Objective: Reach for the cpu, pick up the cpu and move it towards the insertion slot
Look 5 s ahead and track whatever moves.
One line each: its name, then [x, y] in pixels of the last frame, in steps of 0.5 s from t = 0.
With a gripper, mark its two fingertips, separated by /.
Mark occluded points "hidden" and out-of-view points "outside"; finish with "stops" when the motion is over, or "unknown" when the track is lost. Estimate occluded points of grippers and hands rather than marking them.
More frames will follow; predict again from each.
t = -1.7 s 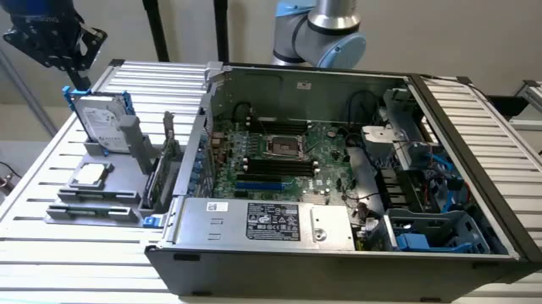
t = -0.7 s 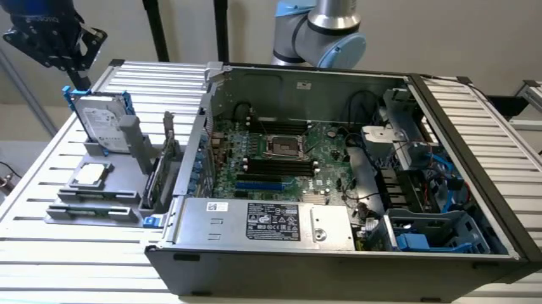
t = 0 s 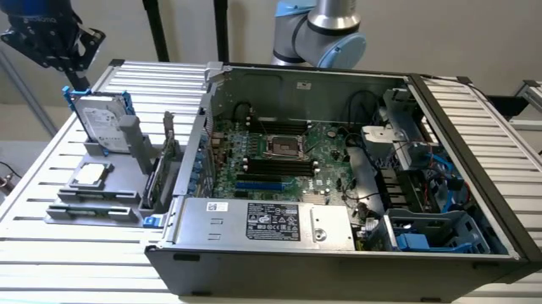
gripper: [83, 89]/[83, 89] [72, 94]/[72, 94] [60, 98]/[59, 98] [49, 101]/[49, 101] [48, 102]/[47, 102] [51, 102]/[44, 102] [59, 104]/[36, 103] [65, 106]/[31, 105] [70, 110]/[30, 109] [73, 114]/[34, 113] [75, 119]/[37, 118]

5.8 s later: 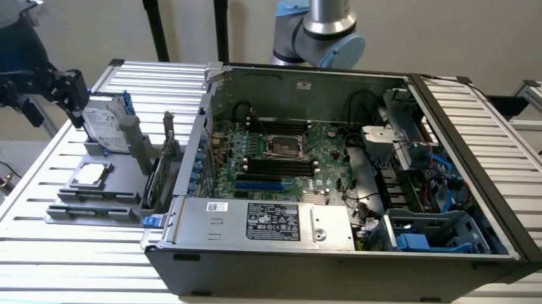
gripper: [79, 126]/[42, 125] [82, 130]/[45, 129] [84, 134]/[48, 133] [87, 138]/[51, 137] [89, 142]/[54, 141] [91, 145]/[56, 144] [93, 149]/[59, 148] [95, 153]/[61, 152] [96, 158]/[62, 156] [97, 163]/[64, 161] [99, 166]/[67, 163]

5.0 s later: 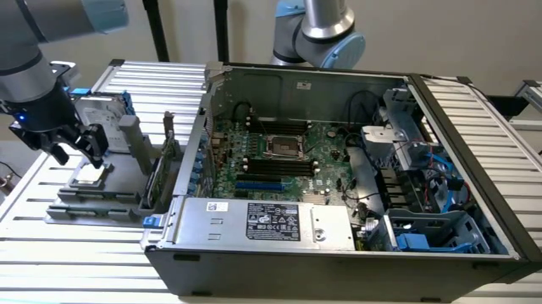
gripper: [99, 166]/[67, 163] [100, 169]/[69, 166] [102, 172]/[71, 168] [102, 172]/[72, 169] stops

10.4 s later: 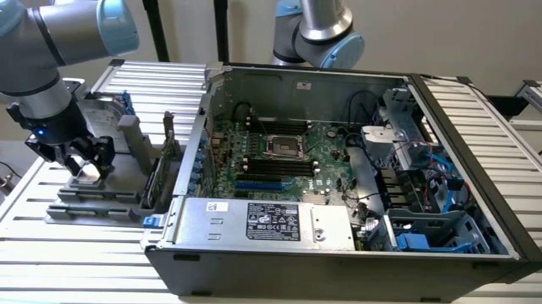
square silver CPU: [90, 174] [90, 174] [90, 174] [90, 174] [90, 174] [90, 174] [89, 173] [88, 171] [84, 164] [79, 157] [75, 149]
gripper: [105, 175]/[78, 174] [105, 175]/[78, 174] [105, 175]/[78, 174] [105, 175]/[78, 174] [104, 175]/[79, 174] [103, 175]/[80, 174] [103, 175]/[80, 174] [101, 172]/[78, 171] [97, 165]/[73, 164] [93, 157]/[68, 156] [89, 149]/[63, 148]

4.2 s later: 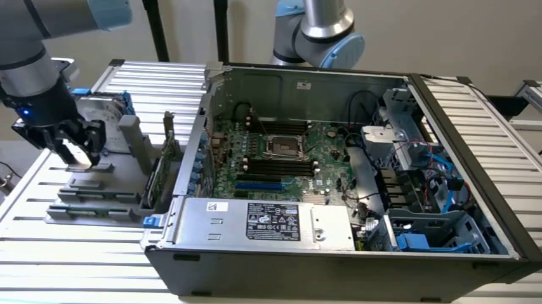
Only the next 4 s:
square silver CPU: [82, 161] [77, 154] [75, 146] [76, 136] [77, 127] [80, 117] [89, 107] [99, 98] [114, 92]
gripper: [95, 162]/[71, 161] [91, 154]/[66, 153] [87, 146]/[61, 145] [87, 137]/[60, 136] [91, 127]/[63, 126] [98, 117]/[69, 116] [107, 106]/[77, 105] [117, 98]/[87, 96] [130, 93]/[100, 91]

